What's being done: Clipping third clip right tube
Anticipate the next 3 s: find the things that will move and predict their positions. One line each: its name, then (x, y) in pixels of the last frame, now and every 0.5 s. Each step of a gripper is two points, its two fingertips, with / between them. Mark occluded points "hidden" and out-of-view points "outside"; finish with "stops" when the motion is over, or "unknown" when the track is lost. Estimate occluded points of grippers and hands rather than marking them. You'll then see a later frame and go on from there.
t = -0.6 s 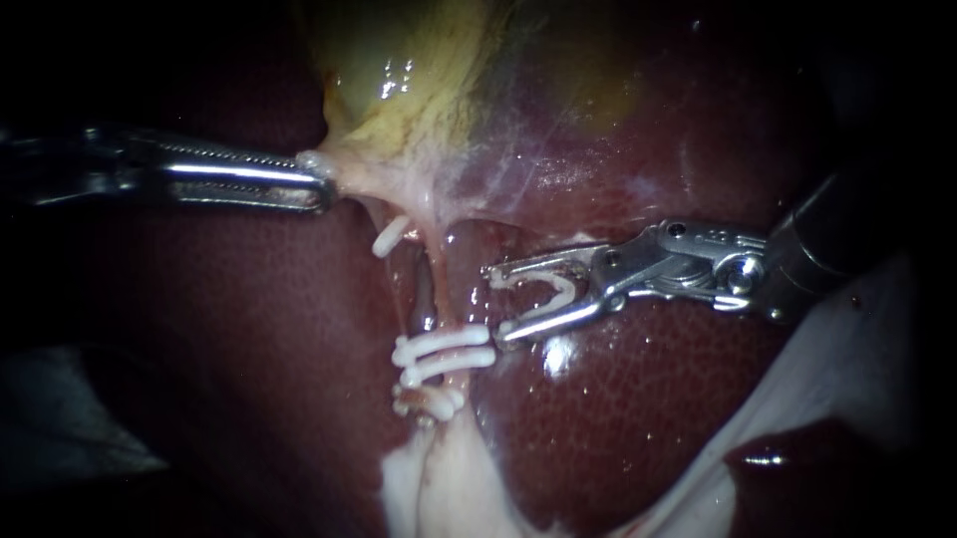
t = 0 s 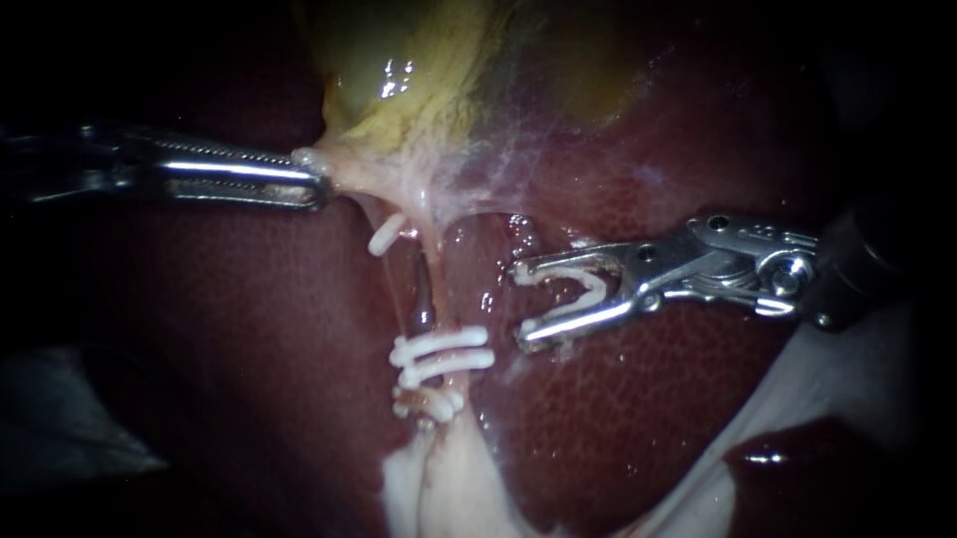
white surgical clip: (568, 293) (523, 281) (490, 273) (459, 282) (446, 281) (434, 280) (426, 281)
right gripper: (514, 271)/(523, 339) (474, 257)/(476, 321) (444, 247)/(435, 306) (409, 255)/(405, 318) (391, 253)/(391, 315) (376, 262)/(377, 306) (365, 276)/(365, 297)

